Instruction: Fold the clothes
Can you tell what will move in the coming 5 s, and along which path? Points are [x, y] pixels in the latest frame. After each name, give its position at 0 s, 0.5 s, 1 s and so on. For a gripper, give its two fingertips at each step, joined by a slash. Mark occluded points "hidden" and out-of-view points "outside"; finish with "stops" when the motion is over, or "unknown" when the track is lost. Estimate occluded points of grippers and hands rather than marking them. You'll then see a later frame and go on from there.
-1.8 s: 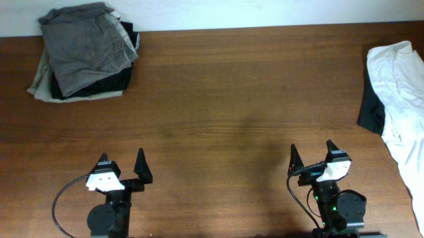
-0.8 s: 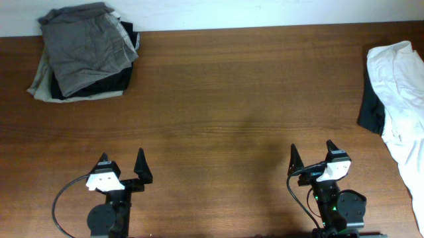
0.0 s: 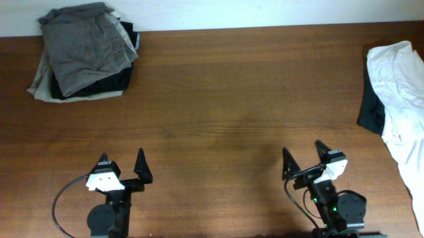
white T-shirt with green print: [405, 116] [405, 116] [405, 116] [405, 116] [405, 116] [405, 116] [405, 116] [405, 116] [405, 116] [405, 114] [375, 110]
robot's right gripper: [286, 149]/[316, 141] [281, 155]/[302, 139] [309, 89]/[347, 89] [338, 67]/[374, 65] [393, 95]/outside [394, 102]/outside [400, 103]/[420, 108] [412, 99]/[419, 101] [414, 101]/[414, 101] [412, 90]/[412, 90] [353, 26]/[353, 26]

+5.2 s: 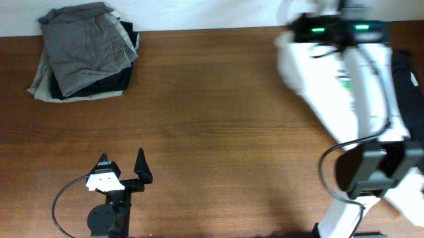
white T-shirt with green print: [355, 109] [227, 124] stops
robot's left gripper: [107, 154]/[140, 150] [107, 154]/[140, 150] [107, 154]/[140, 150] [107, 154]/[140, 150] [104, 146]/[139, 143] [112, 129]/[143, 125] [100, 145]/[127, 134] [93, 140]/[120, 126] [99, 158]/[124, 143] [103, 161]/[122, 150] [113, 152]/[113, 152]
robot's right gripper: [270, 27]/[270, 27] [149, 81]/[161, 73] [227, 48]/[261, 42] [273, 76]/[312, 73] [269, 82]/[307, 80] [264, 87]/[301, 86] [263, 95]/[300, 94] [262, 97]/[298, 96] [262, 95]/[297, 94] [262, 95]/[298, 95] [303, 98]/[343, 110]

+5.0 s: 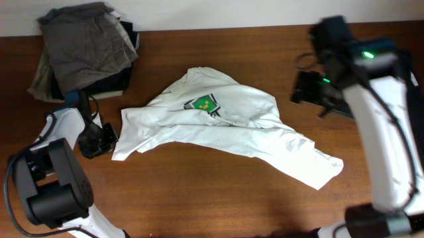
robot's right gripper: [303, 98]/[343, 110] [303, 145]/[335, 159] [284, 159]/[311, 170] [273, 165]/[300, 172] [280, 162]/[300, 167] [281, 162]/[299, 168] [285, 165]/[302, 170] [287, 166]/[298, 169] [288, 165]/[298, 168] [288, 167]/[297, 170] [294, 169]/[294, 169]

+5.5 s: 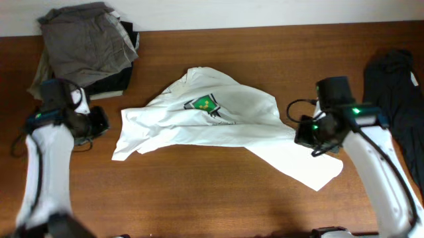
white T-shirt with green print: [227, 124] [229, 124] [230, 124] [230, 124] [230, 124] [230, 124] [229, 124] [232, 120] [202, 153] [217, 155] [222, 119]
robot's left gripper: [104, 126]/[104, 126] [95, 134]/[114, 123] [111, 145]/[128, 138] [122, 153]/[137, 150] [123, 155]/[133, 153] [133, 152]/[133, 152] [127, 131]/[127, 131] [113, 107]/[113, 107] [64, 124]/[64, 124] [49, 117]/[49, 117] [118, 17]/[118, 17]
robot's right gripper: [303, 139]/[303, 139] [309, 137]/[309, 137] [309, 137]/[309, 137] [311, 137]/[311, 137] [311, 137]/[311, 137] [311, 137]/[311, 137] [309, 135]/[309, 135] [322, 120]/[322, 120] [359, 117]/[359, 117] [396, 112]/[396, 112] [345, 29]/[345, 29]

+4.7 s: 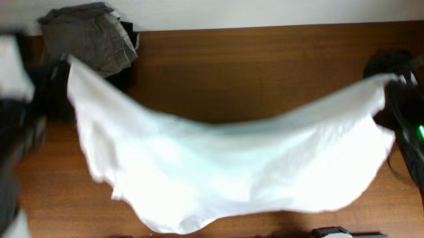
white T-shirt with green print: [223, 156] [223, 118] [225, 116] [227, 114] [227, 114] [227, 114] [227, 114] [226, 113] [225, 111] stops
robot's left gripper: [71, 50]/[71, 50] [148, 21]/[155, 21] [157, 44]/[183, 43] [173, 75]/[198, 70] [180, 81]/[198, 74] [182, 82]/[199, 74] [186, 74]/[195, 69] [194, 52]/[194, 52] [194, 31]/[203, 28] [175, 57]/[198, 50] [146, 60]/[177, 55]
robot's right gripper: [385, 75]/[385, 75] [335, 37]/[342, 39] [330, 54]/[362, 69] [315, 60]/[348, 75] [314, 64]/[347, 77] [314, 65]/[347, 77] [314, 66]/[347, 78] [314, 66]/[347, 78] [314, 67]/[347, 79] [312, 75]/[345, 87] [315, 83]/[349, 95]

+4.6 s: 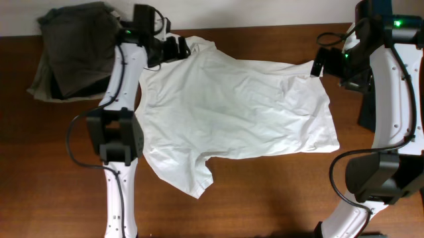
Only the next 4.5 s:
robot's left gripper: [167, 58]/[192, 52] [141, 65]/[173, 60] [126, 91]/[164, 89] [149, 170]/[180, 168] [159, 189]/[182, 185] [162, 190]/[180, 186] [162, 190]/[178, 186] [162, 189]/[180, 185] [173, 184]/[173, 184] [157, 192]/[157, 192]
robot's right gripper: [311, 75]/[344, 87] [318, 85]/[350, 97] [322, 117]/[364, 128] [321, 127]/[357, 142] [323, 126]/[358, 141] [323, 123]/[358, 139] [319, 127]/[353, 142] [314, 127]/[344, 144] [311, 131]/[340, 148] [321, 136]/[349, 155]

